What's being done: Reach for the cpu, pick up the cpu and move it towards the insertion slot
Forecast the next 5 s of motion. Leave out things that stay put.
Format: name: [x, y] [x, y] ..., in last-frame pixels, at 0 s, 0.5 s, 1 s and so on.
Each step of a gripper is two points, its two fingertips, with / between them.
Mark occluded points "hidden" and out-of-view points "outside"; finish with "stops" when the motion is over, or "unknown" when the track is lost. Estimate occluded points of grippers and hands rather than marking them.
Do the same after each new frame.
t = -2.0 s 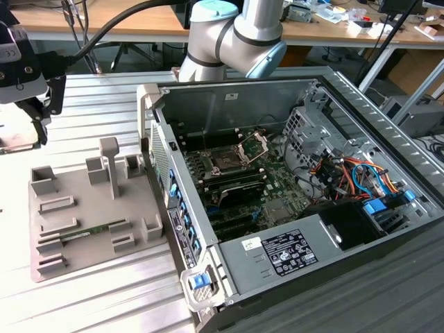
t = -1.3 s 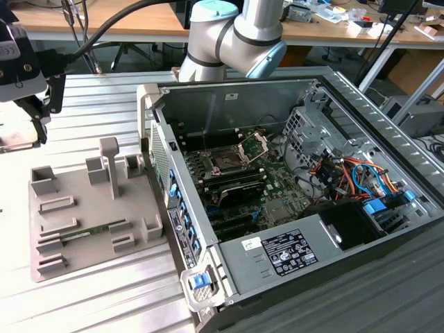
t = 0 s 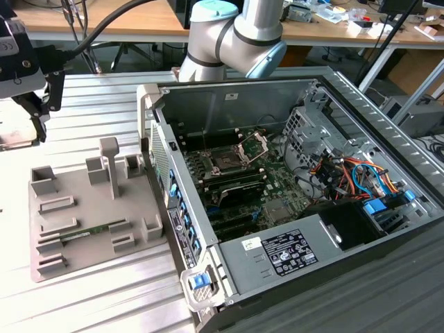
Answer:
silver square CPU chip: [15, 135] [15, 134] [14, 133] [14, 133] [13, 131] [13, 130] [13, 129] [12, 128] [12, 127] [11, 125] [9, 122]
gripper: [39, 136]/outside [39, 135]/outside [38, 134]/outside [38, 134]/outside [38, 133]/outside [37, 132]/outside [37, 131]/outside [37, 130]/outside [36, 129]/outside [35, 127]/outside [34, 125]/outside

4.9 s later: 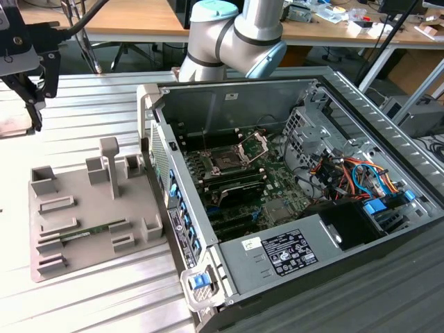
silver square CPU chip: [10, 123] [8, 119] [7, 117] [8, 117] [9, 117] [10, 117] [12, 117] [13, 117] [15, 116] [18, 116] [21, 116]
gripper: [35, 125]/outside [33, 122]/outside [32, 119]/outside [32, 119]/outside [33, 119]/outside [35, 119]/outside [37, 119]/outside [38, 118]/outside [39, 118]/outside [42, 118]/outside [44, 118]/[0, 124]

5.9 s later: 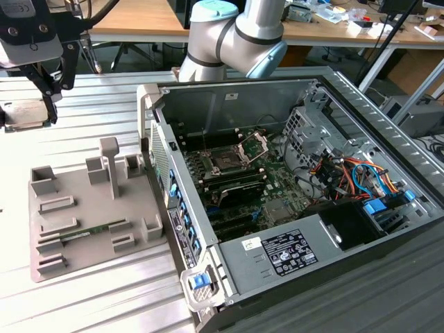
silver square CPU chip: [26, 115] [29, 115] [31, 115] [34, 114] [36, 114] [39, 114] [41, 114] [43, 114] [45, 113] [47, 113] [50, 113]
gripper: [49, 117]/[5, 124] [52, 117]/[9, 123] [54, 117]/[11, 123] [56, 117]/[14, 123] [59, 116]/[16, 122] [61, 116]/[19, 122] [63, 116]/[21, 122] [65, 116]/[23, 122] [67, 116]/[25, 122] [69, 116]/[28, 121] [71, 115]/[30, 121]

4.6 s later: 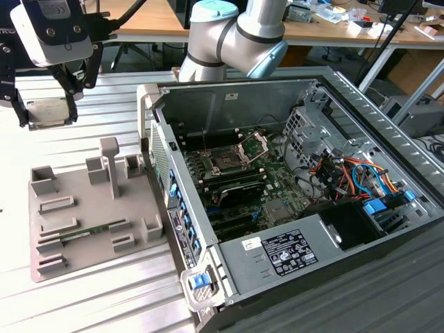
silver square CPU chip: [48, 113] [50, 113] [52, 113] [54, 113] [56, 112] [57, 112] [59, 112] [60, 112] stops
gripper: [69, 115]/[28, 121] [72, 115]/[30, 121] [74, 115]/[32, 121] [75, 115]/[34, 121] [77, 115]/[36, 121] [78, 115]/[38, 120] [79, 115]/[39, 120] [80, 114]/[40, 120] stops

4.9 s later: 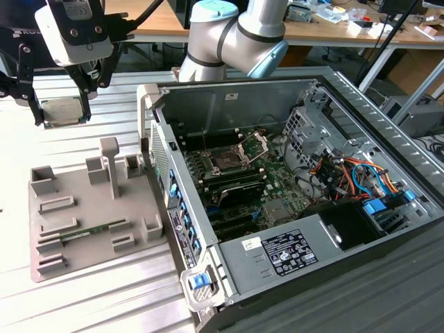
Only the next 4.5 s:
silver square CPU chip: [62, 112] [64, 112] [64, 112] [67, 111] [71, 111] [72, 111] [73, 111] [75, 111] stops
gripper: [83, 114]/[43, 120] [84, 114]/[44, 120] [85, 114]/[45, 120] [87, 114]/[47, 119] [90, 114]/[51, 119] [92, 113]/[52, 119] [93, 113]/[54, 119] [95, 113]/[56, 119] stops

